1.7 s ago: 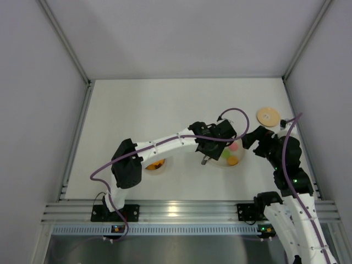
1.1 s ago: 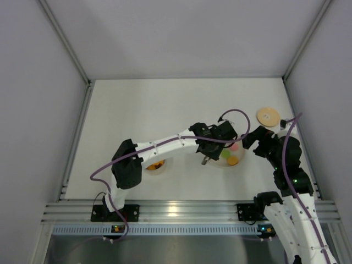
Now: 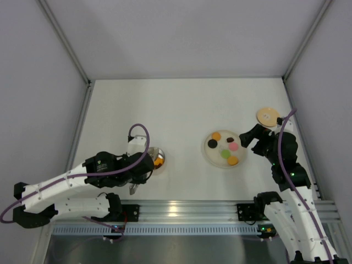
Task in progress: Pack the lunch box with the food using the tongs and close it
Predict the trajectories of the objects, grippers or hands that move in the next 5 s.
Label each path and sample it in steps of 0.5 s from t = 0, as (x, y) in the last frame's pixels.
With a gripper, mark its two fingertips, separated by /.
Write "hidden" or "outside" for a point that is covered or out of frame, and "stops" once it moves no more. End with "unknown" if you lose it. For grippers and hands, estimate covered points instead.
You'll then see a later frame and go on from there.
metal tongs: (144, 173) (147, 172) (152, 168) (188, 154) (206, 149) (208, 149) (207, 150) (207, 151) (205, 146) (182, 153) (149, 167)
black round cookie: (212, 144) (212, 144) (212, 144) hidden hidden hidden hidden hidden hidden hidden (150, 152)
robot's left gripper: (140, 174)/(145, 175) (139, 174)/(146, 176) (143, 171)/(152, 173) (180, 154)/(190, 158) (200, 155)/(209, 160) (199, 153)/(208, 157) (198, 152)/(207, 157) (200, 154)/(206, 158) (199, 151)/(206, 154) (168, 154)/(175, 157) (136, 170)/(144, 171)

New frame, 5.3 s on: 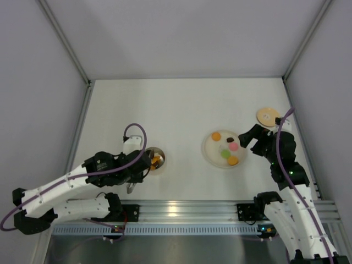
metal tongs: (141, 172) (141, 173) (144, 169) (177, 155) (211, 140) (224, 141) (223, 142) (222, 144) (221, 145) (202, 151) (168, 160)
black round cookie: (149, 155) hidden hidden hidden (146, 164) hidden hidden hidden hidden hidden hidden
dark brown oval food piece: (230, 140) (230, 140) (230, 140) (230, 140) (230, 140) hidden hidden hidden hidden hidden (162, 148)
robot's left gripper: (134, 174)/(142, 174) (133, 175)/(142, 175) (134, 172)/(145, 173) (151, 160)/(162, 162) (202, 145)/(212, 150) (216, 146)/(225, 151) (215, 145)/(223, 150) (214, 147)/(222, 151) (215, 149)/(219, 151) (204, 149)/(209, 151) (162, 159)/(167, 161)

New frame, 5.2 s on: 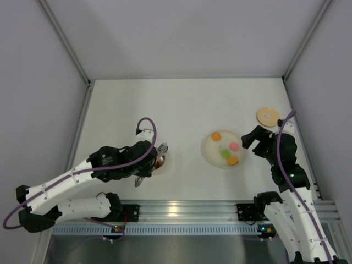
metal tongs: (151, 165) (143, 171) (142, 170) (177, 152) (208, 143) (214, 142) (212, 144) (212, 145) (212, 142) (200, 142) (165, 155)
orange round cookie: (216, 136) (216, 136) (216, 136) (216, 136) (216, 136) hidden hidden hidden hidden hidden (176, 139)
robot's left gripper: (147, 167)/(152, 169) (136, 174)/(143, 175) (135, 173)/(144, 174) (173, 152)/(182, 155) (204, 146)/(212, 150) (203, 145)/(212, 149) (203, 147)/(212, 151) (204, 149)/(211, 153) (204, 148)/(211, 152) (196, 145)/(203, 149) (157, 157)/(165, 159)

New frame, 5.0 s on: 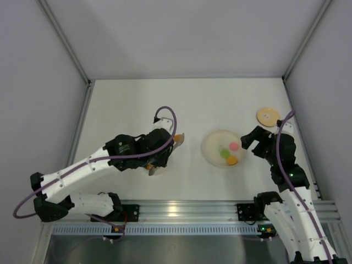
metal tongs: (167, 154) (146, 166) (146, 168) (159, 158) (201, 150) (217, 154) (218, 156) (218, 157) (217, 158) (215, 151) (192, 155)
orange round cookie: (178, 138) (155, 150) (154, 156) hidden hidden hidden hidden hidden hidden hidden hidden
robot's left gripper: (159, 156)/(167, 158) (139, 169)/(147, 170) (137, 171)/(147, 172) (144, 164)/(155, 166) (196, 152)/(206, 157) (210, 159)/(219, 164) (209, 159)/(218, 164) (208, 159)/(217, 164) (207, 161)/(214, 165) (204, 155)/(211, 159) (184, 152)/(191, 155)
robot's right gripper: (242, 137)/(259, 144) (242, 137)/(259, 144) (242, 137)/(259, 144) (242, 137)/(259, 144) (246, 136)/(264, 143) (248, 137)/(266, 146) (248, 138)/(266, 146) (248, 138)/(265, 145) stops

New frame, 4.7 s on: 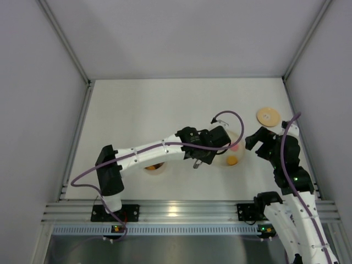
metal tongs: (212, 150) (174, 160) (150, 167) (147, 169) (165, 161) (203, 148) (226, 148) (227, 150) stops
robot's left gripper: (201, 154)/(208, 158) (164, 157)/(171, 160) (141, 169)/(149, 171) (137, 171)/(147, 172) (144, 165)/(156, 167) (195, 149)/(205, 155) (218, 151)/(227, 157) (218, 153)/(227, 158) (218, 153)/(226, 158) (218, 155)/(225, 160) (217, 155)/(223, 159)

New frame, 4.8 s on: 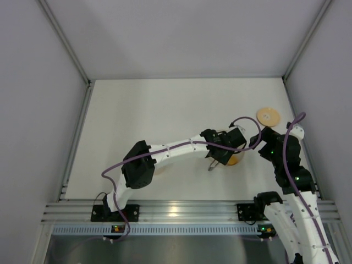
metal tongs: (225, 155) (224, 146) (201, 147) (163, 159) (147, 168) (142, 171) (149, 168) (183, 155) (213, 155) (219, 162) (220, 165)
pink round cookie: hidden hidden hidden (166, 146) (156, 151) (150, 155) hidden hidden hidden hidden hidden
robot's left gripper: (217, 156)/(223, 160) (216, 149)/(222, 153) (191, 150)/(198, 154) (154, 160)/(161, 162) (137, 171)/(145, 172) (134, 173)/(143, 174) (135, 170)/(146, 172) (175, 157)/(185, 161) (206, 159)/(215, 164) (212, 165)/(220, 170) (212, 166)/(220, 172)

